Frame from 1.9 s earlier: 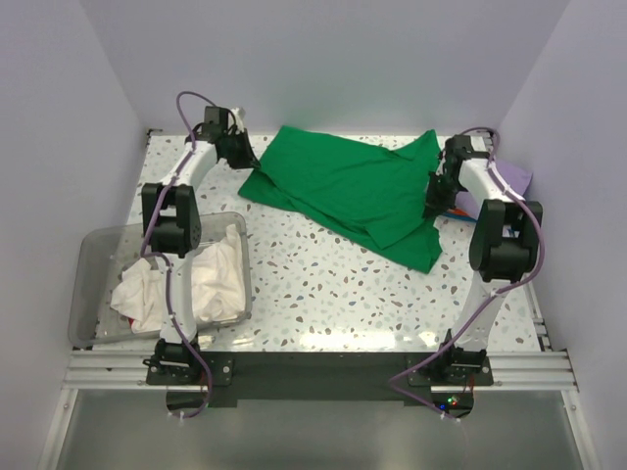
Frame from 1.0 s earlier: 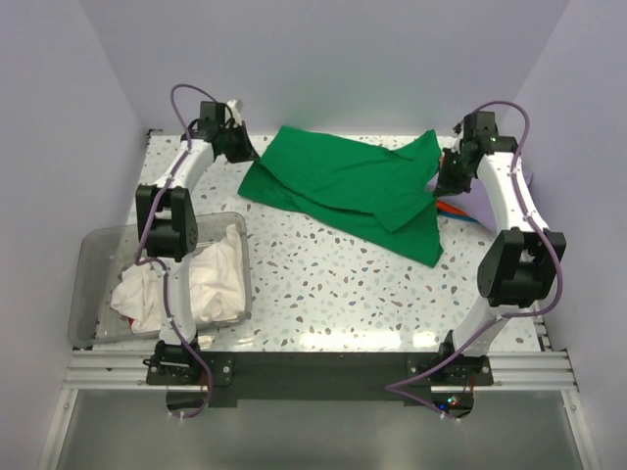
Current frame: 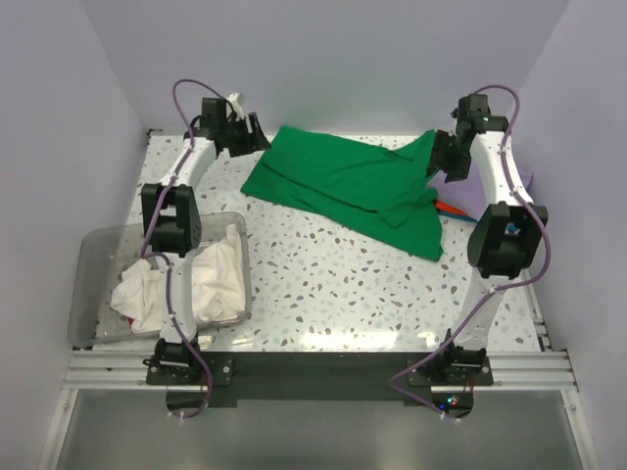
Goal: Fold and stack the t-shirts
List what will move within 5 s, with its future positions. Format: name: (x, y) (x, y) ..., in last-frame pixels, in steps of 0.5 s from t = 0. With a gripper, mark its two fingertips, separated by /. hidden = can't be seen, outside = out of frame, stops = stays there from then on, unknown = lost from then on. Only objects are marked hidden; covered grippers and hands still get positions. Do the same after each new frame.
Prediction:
green t-shirt: (349, 186) (349, 186) (349, 186) (349, 186) (347, 187) (339, 194) (336, 199) stops
robot's left gripper: (253, 151)/(271, 146) (236, 188)/(256, 183) (239, 190)/(257, 186) (249, 190)/(254, 188) (246, 189)/(246, 189) (229, 195)/(229, 195) (221, 195)/(221, 195) (204, 190)/(225, 187) (236, 195)/(255, 189) (237, 206)/(256, 200) (236, 210)/(256, 204)
robot's right gripper: (428, 176)/(445, 181) (421, 227)/(441, 233) (419, 245)/(439, 252) (423, 255)/(439, 261) (433, 260)/(435, 261) (427, 267)/(428, 267) (426, 273)/(427, 274) (404, 255)/(419, 258) (370, 254)/(382, 256) (371, 244)/(383, 245) (379, 240)/(379, 240)

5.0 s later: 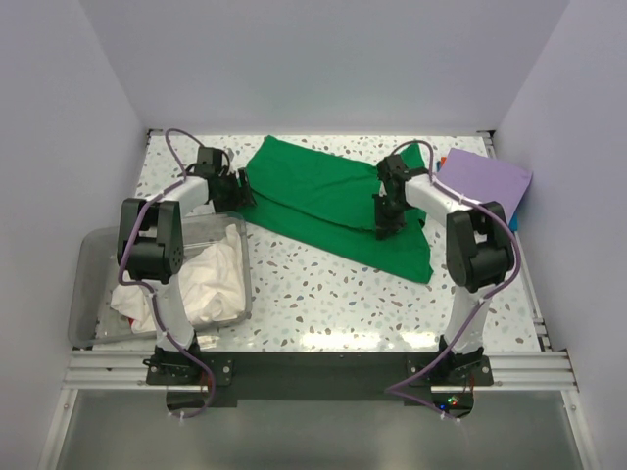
green t-shirt: (334, 203) (334, 203) (333, 201) (333, 201) (333, 201) (333, 201) (333, 201) (333, 201) (332, 201) (326, 206) (320, 214)
robot's left gripper: (236, 210)/(255, 204) (236, 210)/(255, 205) (235, 212)/(255, 206) (235, 212)/(254, 207) (245, 193)/(265, 188) (251, 191)/(270, 186) (260, 185)/(277, 178) (261, 178)/(277, 171) (250, 194)/(270, 187) (237, 200)/(261, 194) (221, 205)/(247, 200)
robot's right gripper: (379, 237)/(379, 237) (374, 220)/(374, 220) (370, 212)/(373, 212) (359, 197)/(375, 198) (361, 212)/(379, 213) (368, 234)/(387, 236) (370, 245)/(390, 247) (374, 244)/(394, 247) (371, 231)/(391, 233) (369, 243)/(389, 245) (365, 263)/(385, 266)

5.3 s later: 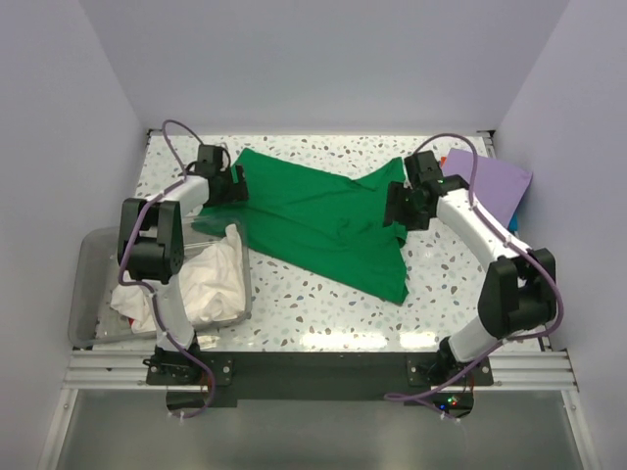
robot's left gripper: (220, 203)/(246, 198) (223, 200)/(248, 195) (223, 201)/(249, 195) (221, 208)/(247, 203) (219, 210)/(246, 205) (220, 181)/(247, 175) (230, 165)/(254, 159) (234, 152)/(257, 146) (232, 146)/(256, 141) (237, 148)/(261, 143) (241, 150)/(265, 146)
robot's right gripper: (384, 225)/(405, 229) (397, 236)/(409, 238) (403, 233)/(411, 235) (409, 243)/(409, 243) (407, 247)/(421, 249) (398, 186)/(416, 190) (382, 178)/(397, 183) (389, 164)/(400, 169) (393, 171)/(393, 171) (382, 174)/(382, 174) (374, 202)/(374, 202)

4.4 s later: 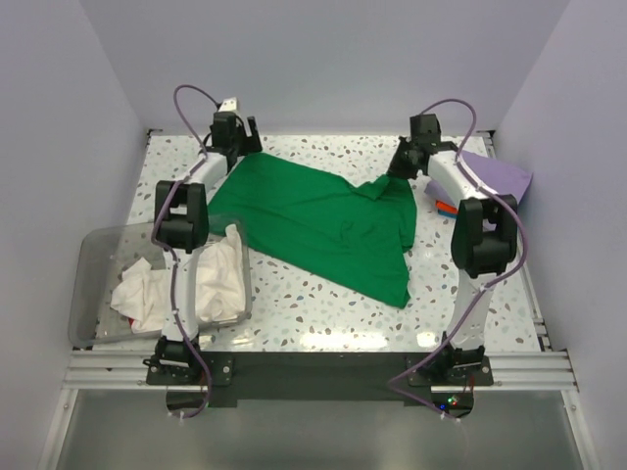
green t-shirt: (316, 223) (313, 227) (309, 231) (308, 232) (308, 233) (307, 234) (307, 235) stops
robot's left gripper: (235, 147)/(259, 142) (241, 150)/(264, 146) (242, 156)/(264, 150) (244, 162)/(258, 157) (242, 167)/(247, 165) (238, 157)/(238, 157) (227, 175)/(228, 175) (221, 185)/(223, 185) (206, 178)/(230, 172) (232, 179)/(254, 173) (233, 182)/(256, 176)
robot's right gripper: (388, 174)/(388, 174) (374, 199)/(374, 199) (375, 218)/(375, 218) (375, 226)/(375, 226) (375, 223)/(375, 223) (379, 220)/(379, 220) (382, 231)/(382, 231) (370, 253)/(371, 254) (357, 251)/(376, 254) (396, 230)/(411, 235) (400, 233)/(406, 236)

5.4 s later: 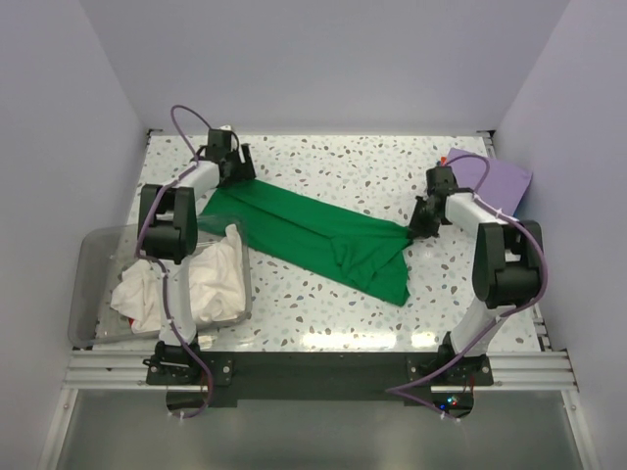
robot's left gripper: (230, 182)/(253, 176) (231, 183)/(253, 177) (223, 182)/(249, 177) (263, 187)/(288, 188) (312, 244)/(331, 249) (326, 249)/(342, 252) (336, 247)/(348, 250) (334, 250)/(343, 252) (339, 253)/(341, 253) (332, 252)/(333, 252) (329, 251)/(330, 252)
robot's right gripper: (410, 237)/(410, 237) (415, 237)/(416, 237) (408, 232)/(422, 238) (373, 259)/(386, 262) (363, 281)/(374, 284) (364, 282)/(369, 284) (368, 282)/(371, 282) (369, 281)/(372, 282) (369, 280)/(373, 281) (366, 282)/(373, 284) (364, 286)/(368, 287)

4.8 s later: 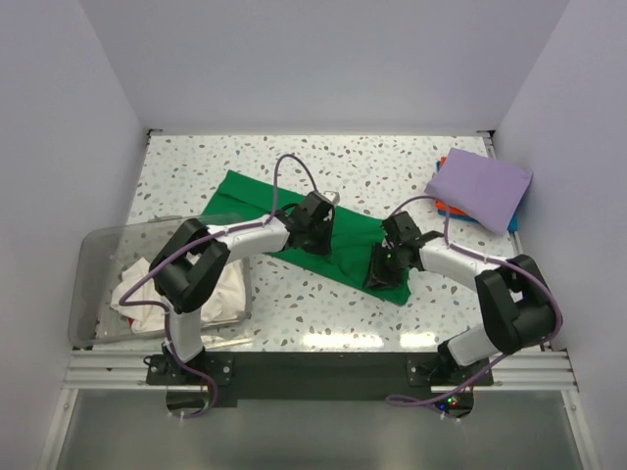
robot's left gripper: (329, 252)/(330, 252) (331, 246)/(332, 246) (330, 247)/(330, 247) (330, 247)/(330, 247) (330, 247)/(330, 247) (327, 246)/(327, 246) (318, 229)/(342, 235) (268, 191)/(295, 191) (242, 191)/(269, 188) (236, 187)/(262, 183) (231, 183)/(257, 178)
robot's right gripper: (363, 286)/(371, 288) (366, 287)/(369, 288) (365, 284)/(371, 286) (362, 287)/(366, 288) (363, 285)/(363, 285) (365, 285)/(365, 285) (362, 269)/(379, 271) (405, 232)/(422, 237) (411, 230)/(421, 233) (408, 234)/(414, 236) (410, 234)/(410, 234)

